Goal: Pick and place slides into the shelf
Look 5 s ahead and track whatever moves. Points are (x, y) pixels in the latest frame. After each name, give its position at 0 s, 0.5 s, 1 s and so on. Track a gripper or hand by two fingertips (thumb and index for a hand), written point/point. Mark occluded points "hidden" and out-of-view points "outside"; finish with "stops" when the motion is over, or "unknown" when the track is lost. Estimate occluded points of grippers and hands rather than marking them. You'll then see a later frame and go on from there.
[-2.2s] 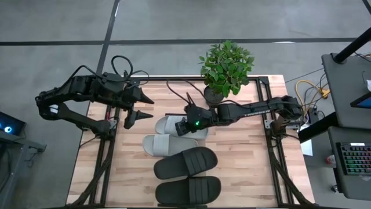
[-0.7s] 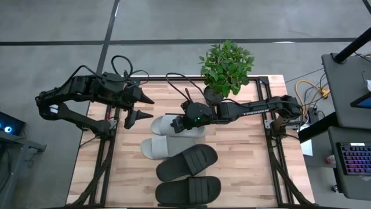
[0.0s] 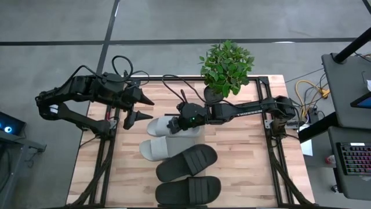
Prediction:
robot's right gripper: (168, 127)/(168, 127) (166, 124)/(166, 124) (166, 127)/(167, 127) (165, 128)/(168, 126) (170, 129)/(175, 126) (175, 133)/(180, 130) (185, 146)/(190, 142) (196, 152)/(202, 149) (199, 157)/(205, 154) (196, 161)/(200, 159) (198, 161)/(198, 161)

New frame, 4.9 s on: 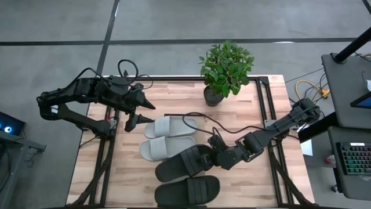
robot's left gripper: (155, 109)/(154, 120) (156, 109)/(154, 121) (156, 109)/(155, 120) (157, 108)/(156, 119) (157, 108)/(156, 119) (158, 108)/(156, 119) (157, 108)/(156, 119) (150, 105)/(149, 117) (144, 97)/(144, 109) (140, 85)/(140, 98) (138, 82)/(138, 94)
robot's right gripper: (197, 161)/(198, 160) (202, 165)/(202, 165) (204, 170)/(204, 170) (205, 167)/(205, 167) (201, 165)/(202, 165) (199, 166)/(202, 164) (197, 164)/(202, 161) (202, 160)/(208, 157) (212, 127)/(216, 124) (225, 106)/(228, 101) (236, 93)/(239, 88)

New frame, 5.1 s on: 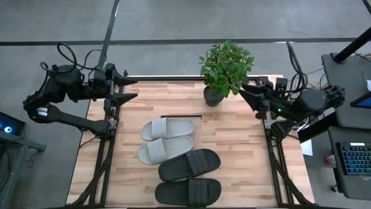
hand on the right: outside outside outside outside outside outside outside outside (17, 88)/(28, 89) (36, 53)/(45, 56) (60, 10)/(66, 13)
robot's left gripper: (138, 82)/(138, 94) (139, 85)/(138, 95) (131, 89)/(130, 92) (125, 89)/(125, 89) (125, 88)/(125, 88) (128, 89)/(128, 89) (129, 89)/(129, 89) (134, 90)/(134, 90) (133, 90)/(133, 90) (128, 89)/(128, 89) (126, 89)/(126, 89)
robot's right gripper: (239, 91)/(241, 86) (248, 85)/(248, 79) (260, 77)/(259, 73) (275, 65)/(275, 65) (279, 68)/(279, 68) (280, 72)/(280, 72) (290, 67)/(290, 67) (288, 72)/(288, 72) (251, 72)/(251, 72) (248, 62)/(248, 62) (256, 73)/(256, 73)

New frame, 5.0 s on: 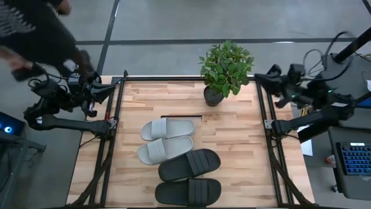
robot's left gripper: (126, 89)/(126, 89) (124, 90)/(124, 90) (125, 97)/(125, 97) (125, 100)/(125, 100) (130, 103)/(130, 103) (134, 106)/(134, 106) (137, 108)/(137, 108) (143, 113)/(143, 113) (148, 122)/(148, 122) stops
robot's right gripper: (256, 73)/(256, 73) (258, 79)/(258, 79) (269, 84)/(269, 84) (281, 87)/(281, 87) (284, 91)/(284, 91) (277, 96)/(277, 96) (272, 99)/(272, 99) (252, 110)/(252, 110) (241, 119)/(241, 119) (235, 125)/(235, 125) (235, 125)/(235, 125)

